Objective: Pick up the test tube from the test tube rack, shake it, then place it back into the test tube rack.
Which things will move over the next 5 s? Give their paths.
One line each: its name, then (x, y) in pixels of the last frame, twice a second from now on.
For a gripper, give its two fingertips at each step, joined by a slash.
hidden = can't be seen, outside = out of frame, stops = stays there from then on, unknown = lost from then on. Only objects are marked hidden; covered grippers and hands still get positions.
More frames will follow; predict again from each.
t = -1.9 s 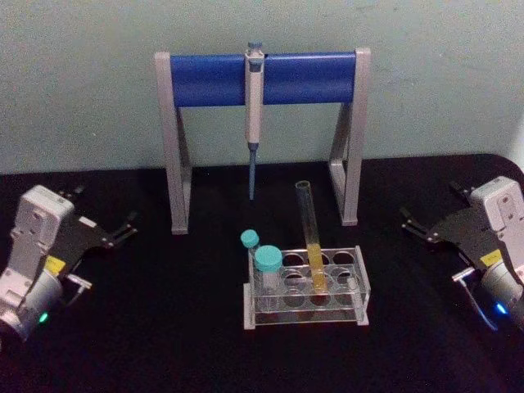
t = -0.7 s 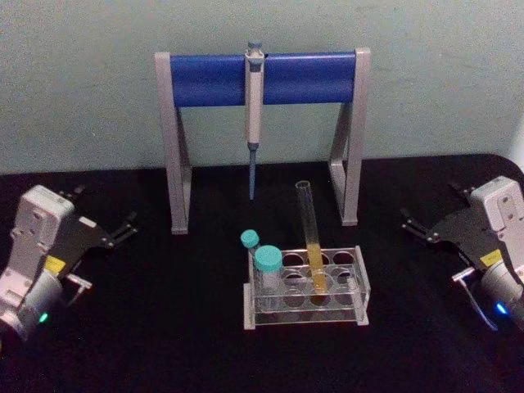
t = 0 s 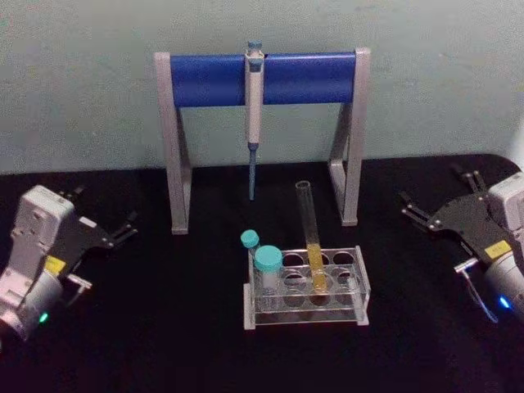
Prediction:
robot's right gripper: (406, 193)/(455, 166) (352, 193)/(395, 158) (303, 223)/(336, 184) (296, 222)/(327, 188) (293, 223)/(325, 190) (293, 225)/(324, 192) (293, 224)/(323, 192) (299, 216)/(316, 198) (305, 212)/(313, 204) (305, 212)/(313, 204) (308, 204)/(315, 196)

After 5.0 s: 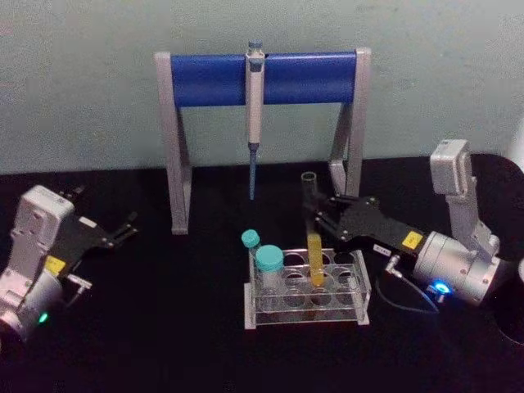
glass test tube with yellow liquid: (313, 230) (335, 190) (346, 172) (340, 168) (318, 183) (359, 217) (347, 209) (335, 202) (343, 198) (371, 199) (352, 200)
robot's right gripper: (308, 204)/(315, 196) (331, 166)/(339, 158) (353, 145)/(363, 137) (339, 145)/(349, 136) (318, 158)/(326, 149) (356, 188)/(364, 178) (370, 162)/(380, 153) (334, 155)/(342, 147) (340, 182)/(347, 173) (366, 170)/(375, 161) (336, 152)/(345, 143)

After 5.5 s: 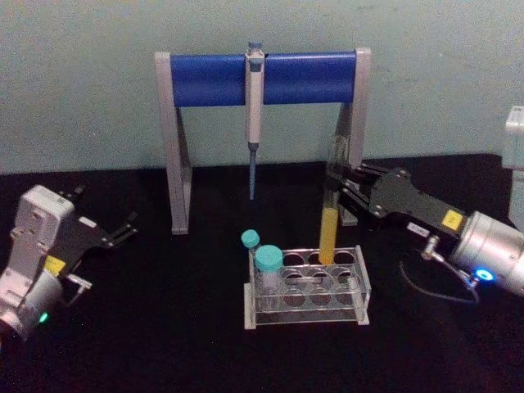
glass test tube with yellow liquid: (332, 201) (337, 186) (342, 171) (334, 184) (332, 196) (327, 210) (323, 219) (320, 228) (318, 234) (316, 238) (314, 239)
robot's right gripper: (331, 172)/(338, 164) (360, 165)/(369, 155) (341, 147)/(350, 138) (334, 159)/(343, 151) (331, 173)/(339, 164) (325, 186)/(332, 177) (321, 194)/(329, 186) (317, 204)/(325, 196) (314, 210)/(321, 202) (312, 214)/(319, 206) (311, 215)/(318, 207)

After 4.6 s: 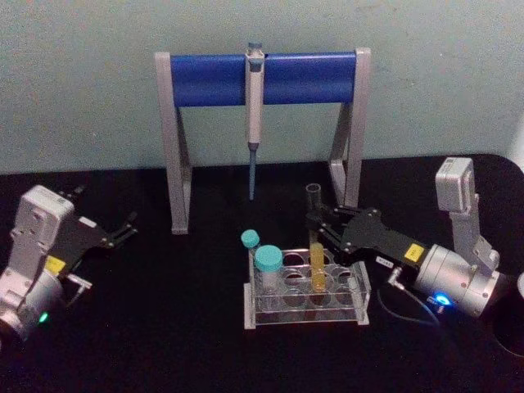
robot's right gripper: (311, 214)/(318, 206) (311, 215)/(318, 207) (311, 215)/(318, 207) (306, 219)/(320, 204) (300, 227)/(328, 196) (313, 200)/(347, 166) (376, 182)/(424, 163) (377, 220)/(422, 206) stops

